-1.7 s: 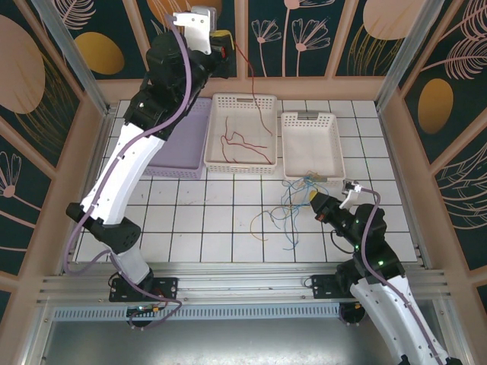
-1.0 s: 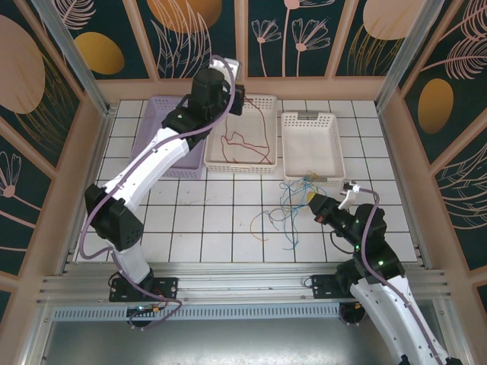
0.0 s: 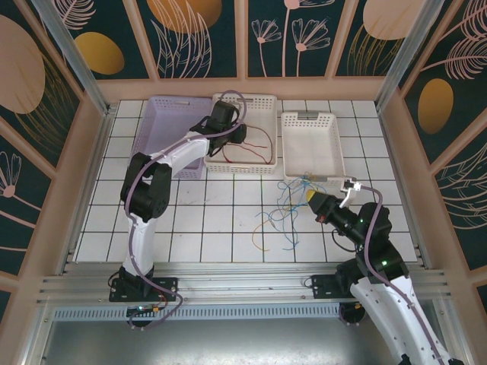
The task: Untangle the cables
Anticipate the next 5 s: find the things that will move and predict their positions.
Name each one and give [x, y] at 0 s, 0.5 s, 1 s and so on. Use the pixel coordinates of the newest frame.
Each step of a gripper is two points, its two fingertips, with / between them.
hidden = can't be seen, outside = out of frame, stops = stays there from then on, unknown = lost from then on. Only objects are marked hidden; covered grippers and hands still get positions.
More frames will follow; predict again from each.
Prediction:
small white basket with grey handles: [312, 147] [310, 148] [308, 149] [307, 153] [307, 155] stops
yellow cable: [298, 189] [295, 190] [293, 190] [292, 190] [294, 188] [300, 179] [297, 168] [268, 172] [247, 187] [243, 194] [237, 197]
orange cable: [274, 215] [273, 216] [273, 217] [273, 219] [274, 221] [279, 216] [284, 205] [264, 203] [242, 233] [243, 229] [244, 224]
blue cable: [293, 198] [291, 197] [289, 196] [289, 196] [289, 195] [294, 186] [295, 170] [270, 174] [249, 192] [243, 201] [235, 204]
blue cable: [289, 213] [287, 211] [286, 210] [285, 211] [284, 212] [289, 205] [293, 194] [271, 195] [250, 215] [247, 218] [243, 218]
blue cable: [284, 205] [281, 205] [279, 205] [279, 205] [280, 204] [287, 195] [291, 180] [267, 184] [246, 201] [239, 205] [228, 205]
robot's left gripper: [232, 130]/[241, 131] [228, 124]/[248, 126] [276, 155]/[291, 165] [282, 187]/[293, 195] [286, 185]/[286, 185] [286, 186]/[286, 186] [284, 189]/[284, 189] [267, 175]/[278, 189] [247, 184]/[258, 199] [241, 191]/[244, 194] [224, 187]/[224, 187]
robot's right gripper: [308, 191]/[308, 191] [307, 191]/[307, 191] [303, 187]/[303, 187] [300, 188]/[300, 188] [303, 187]/[303, 187] [305, 183]/[306, 183] [318, 151]/[319, 151] [288, 159]/[288, 159] [258, 185]/[259, 185] [254, 190]/[254, 189] [263, 198]/[263, 197]

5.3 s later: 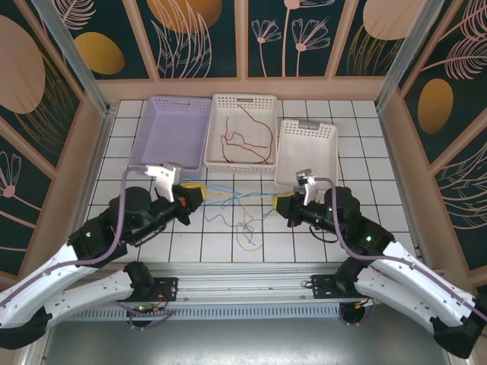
yellow cable: [232, 197] [221, 194] [227, 195] [250, 192] [237, 208] [229, 214] [223, 218] [221, 222] [220, 226] [241, 212] [268, 193]
orange cable: [246, 221] [243, 230] [245, 213] [232, 193] [256, 215] [261, 227] [265, 236] [267, 235] [270, 234] [275, 231] [280, 227]
blue cable: [230, 202] [212, 202] [207, 198] [222, 195] [204, 213] [205, 223] [206, 230] [210, 227] [215, 224] [217, 216] [220, 206]
blue cable: [240, 215] [238, 214] [247, 205] [259, 199] [247, 214] [232, 222] [222, 227] [226, 227] [231, 227] [242, 223] [254, 217]
blue cable: [220, 203] [197, 203] [182, 199] [193, 194] [180, 208] [190, 220] [198, 228] [199, 225] [200, 223] [197, 216] [193, 208]
robot's left gripper: [203, 185]/[204, 185] [152, 173]/[152, 173] [117, 168]/[117, 168] [119, 164]/[120, 164] [130, 170]/[130, 170] [197, 175]/[197, 176] [208, 172]/[209, 172] [210, 175]/[211, 175] [206, 179]/[206, 179] [147, 173]/[148, 173] [133, 175]/[134, 175]
robot's right gripper: [274, 198]/[274, 197] [284, 196]/[285, 196] [301, 197]/[301, 197] [320, 193]/[320, 193] [296, 196]/[305, 199] [256, 210]/[270, 208] [234, 221]/[248, 218] [221, 210]/[233, 211] [225, 201]/[226, 201] [270, 176]/[270, 176] [315, 171]/[316, 171]

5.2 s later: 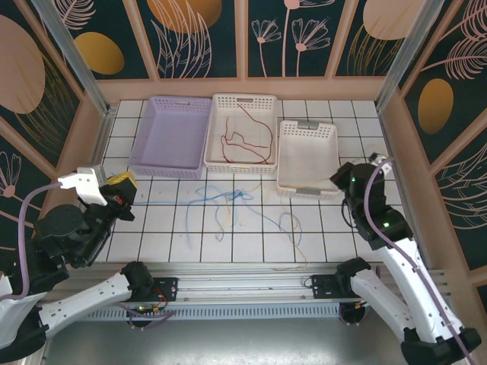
yellow cable: [279, 186] [319, 186] [269, 172] [217, 140] [184, 123] [180, 135] [179, 142] stops
orange cable: [282, 226] [230, 240] [227, 238] [238, 235] stops
blue cable: [221, 202] [160, 231] [177, 230] [191, 233] [193, 233] [193, 233] [193, 233] [193, 233] [193, 233] [193, 231] [196, 229]
blue cable: [259, 215] [180, 229] [179, 230] [191, 236] stops
blue cable: [191, 205] [154, 227] [173, 222] [188, 224] [190, 224] [190, 224] [190, 224] [190, 224] [190, 224] [193, 221] [194, 220]
robot's left gripper: [131, 173]/[132, 173] [148, 173]/[148, 173] [182, 173]/[182, 174] [190, 185]/[190, 185] [188, 186]/[189, 186] [185, 183]/[186, 184] [186, 184]/[186, 184] [186, 184]/[187, 184] [187, 184]/[188, 184] [200, 167]/[200, 167] [202, 166]/[203, 166]
robot's right gripper: [345, 166]/[346, 166] [356, 169]/[357, 169] [294, 136]/[294, 136] [225, 103]/[225, 103] [184, 106]/[185, 106] [180, 125]/[180, 125] [182, 129]/[182, 130] [178, 126]/[185, 130] [188, 96]/[199, 99] [229, 178]/[239, 175] [218, 224]/[227, 214]

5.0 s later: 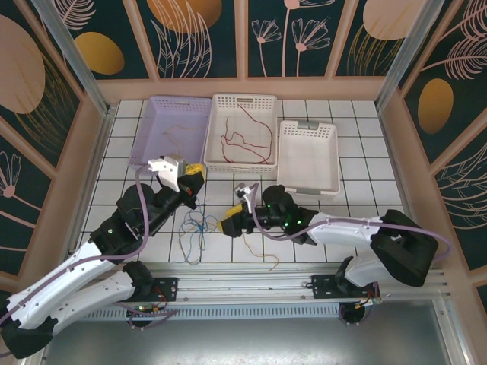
orange cable: [239, 236] [252, 230] [264, 224] [271, 223] [266, 225] [266, 225] [269, 228] [279, 236] stops
blue cable: [196, 229] [222, 210] [248, 191] [278, 179] [299, 173] [323, 160] [334, 166] [321, 181] [310, 159] [306, 147] [306, 140]
blue cable: [193, 236] [209, 221] [226, 205] [232, 197] [236, 208] [237, 206] [246, 210] [269, 224] [272, 215] stops
blue cable: [194, 220] [203, 205] [212, 190] [214, 188] [217, 194] [221, 196] [229, 200] [240, 208] stops
robot's left gripper: [203, 166]/[203, 166] [202, 164]/[202, 165] [166, 156]/[166, 156] [151, 158]/[151, 158] [144, 161]/[144, 161] [160, 172]/[160, 172] [164, 170]/[165, 170] [183, 171]/[211, 179] [237, 196]/[256, 209] [261, 211]/[277, 229] [273, 211]/[289, 230]
robot's right gripper: [218, 224]/[227, 214] [213, 221]/[214, 219] [268, 182]/[268, 182] [327, 164]/[327, 164] [348, 158]/[348, 158] [391, 132]/[391, 132] [409, 143]/[409, 143] [351, 148]/[351, 148] [329, 143]/[329, 143] [327, 122]/[327, 122] [324, 116]/[324, 116]

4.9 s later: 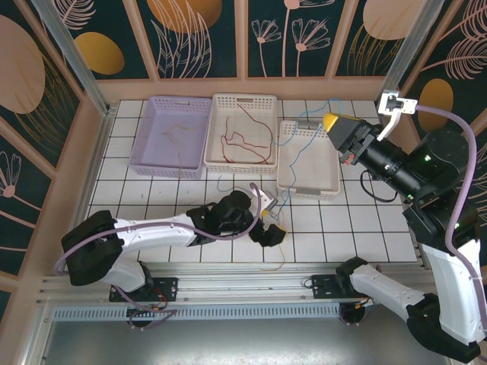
small white basket with grey handles: [308, 159] [308, 159] [308, 159] [308, 159] [308, 159] [308, 158] [308, 154] [309, 142] [310, 138] stops
orange cable: [275, 236] [273, 237] [270, 237] [266, 236] [264, 233] [264, 232] [264, 232] [264, 232] [264, 232] [261, 240] [260, 243]
blue cable: [306, 140] [307, 139] [325, 128] [332, 126] [317, 136] [313, 153] [301, 150] [299, 139] [302, 135] stops
blue cable: [274, 212] [274, 212] [272, 219] [263, 223] [249, 215] [247, 212] [252, 213] [254, 213] [255, 212] [255, 242] [255, 254]
robot's left gripper: [270, 212]/[286, 231] [281, 212]/[290, 224] [276, 224]/[276, 224] [245, 225]/[245, 225] [238, 211]/[238, 211] [243, 212]/[243, 212] [246, 210]/[246, 210] [250, 209]/[250, 209] [252, 206]/[253, 206] [254, 203]/[256, 205] [236, 212]/[244, 216]
robot's right gripper: [325, 116]/[325, 116] [325, 116]/[325, 116] [351, 106]/[351, 106] [371, 95]/[371, 95] [329, 117]/[329, 117] [316, 144]/[316, 144] [303, 160]/[303, 161] [304, 142]/[304, 142] [305, 116]/[317, 123] [285, 136]/[302, 141] [272, 216]/[288, 218]

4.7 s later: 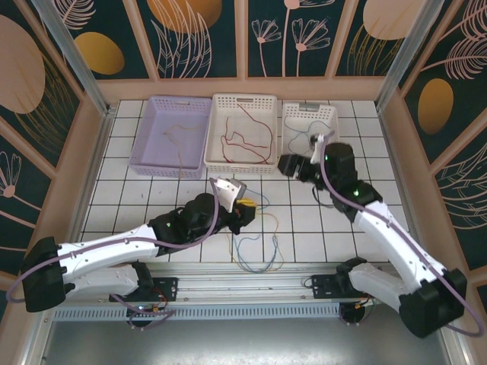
orange cable: [260, 243] [260, 243] [260, 243] [261, 244] [267, 244] [269, 242] [268, 240] [267, 228] [264, 226] [260, 226] [256, 222]
blue cable: [255, 253] [255, 254] [255, 255] [255, 256] [255, 256] [255, 251] [254, 237] [243, 201] [244, 191] [238, 184] [234, 170]
robot's left gripper: [252, 203]/[257, 206] [233, 217]/[242, 221] [225, 230]/[236, 234] [224, 236]/[235, 239] [226, 238]/[238, 242] [244, 235]/[244, 235] [253, 203]/[253, 203] [248, 153]/[248, 153] [249, 136]/[249, 136] [247, 130]/[247, 130] [236, 116]/[236, 116]
robot's right gripper: [280, 159]/[296, 162] [269, 225]/[285, 227] [271, 231]/[283, 232] [273, 230]/[273, 230] [282, 182]/[282, 182] [289, 157]/[289, 157] [288, 211]/[290, 211] [267, 222]/[278, 220] [250, 222]/[259, 214] [221, 226]/[235, 215] [234, 216]/[234, 216]

